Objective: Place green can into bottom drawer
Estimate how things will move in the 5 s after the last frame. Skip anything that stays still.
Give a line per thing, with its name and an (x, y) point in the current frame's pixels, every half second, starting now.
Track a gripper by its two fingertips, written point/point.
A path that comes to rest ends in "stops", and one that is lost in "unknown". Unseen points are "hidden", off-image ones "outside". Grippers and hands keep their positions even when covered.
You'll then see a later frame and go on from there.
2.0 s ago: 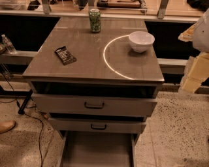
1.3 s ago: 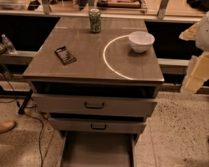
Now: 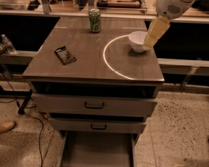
green can: (95, 21) (95, 21) (95, 21) (95, 21) (95, 21) (95, 21) (95, 21) (95, 21) (95, 21) (94, 19) (96, 16)
robot gripper: (146, 48)/(154, 5) (130, 43)/(143, 6) (113, 35)/(130, 7) (100, 28)/(118, 8) (94, 27)/(113, 9) (89, 27)/(108, 11) (84, 27)/(103, 12) (80, 27)/(98, 13) (77, 28)/(95, 14) (84, 24)/(95, 17) (89, 19)/(97, 14)

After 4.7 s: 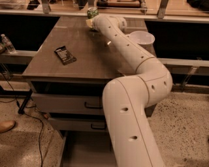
green can: (93, 19) (98, 15) (102, 11) (107, 10) (114, 12) (122, 14) (130, 16) (140, 20) (158, 29) (179, 39) (185, 44)
robot gripper: (87, 22)/(95, 17) (90, 17)/(99, 13) (93, 12)/(103, 8) (98, 10)/(108, 6) (104, 14)/(114, 9) (112, 17)/(121, 12) (120, 20)/(129, 14) (129, 24)/(138, 17) (145, 34)/(154, 26) (165, 45)/(174, 36) (170, 51)/(179, 40)

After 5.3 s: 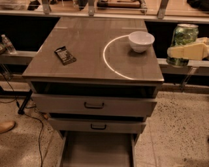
green can: (183, 45) (192, 71) (188, 100) (181, 120) (175, 127) (168, 134) (161, 142) (152, 151) (149, 155) (139, 159) (130, 162)
robot gripper: (168, 52)/(178, 42) (179, 78)/(187, 67) (178, 109)/(185, 94) (173, 129)/(180, 112) (168, 136)/(174, 119) (163, 144)/(168, 126) (157, 152)/(161, 134) (149, 161)/(152, 144) (146, 164)/(149, 148) (136, 165)/(139, 152) (127, 166)/(129, 156)

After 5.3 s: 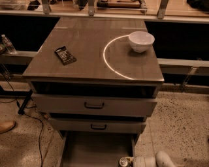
green can: (124, 164) (118, 165) (113, 166) (107, 166) (102, 166) (96, 166) (95, 166) (96, 165) (97, 163) stops
robot gripper: (121, 166)/(123, 159) (115, 166)/(117, 159) (110, 166)/(111, 160) (103, 166)/(104, 164) (97, 166)/(98, 163) (92, 166)/(94, 161) (91, 166)/(94, 160) (93, 166)/(95, 157) (98, 166)/(100, 151) (103, 166)/(104, 145) (112, 164)/(114, 139)

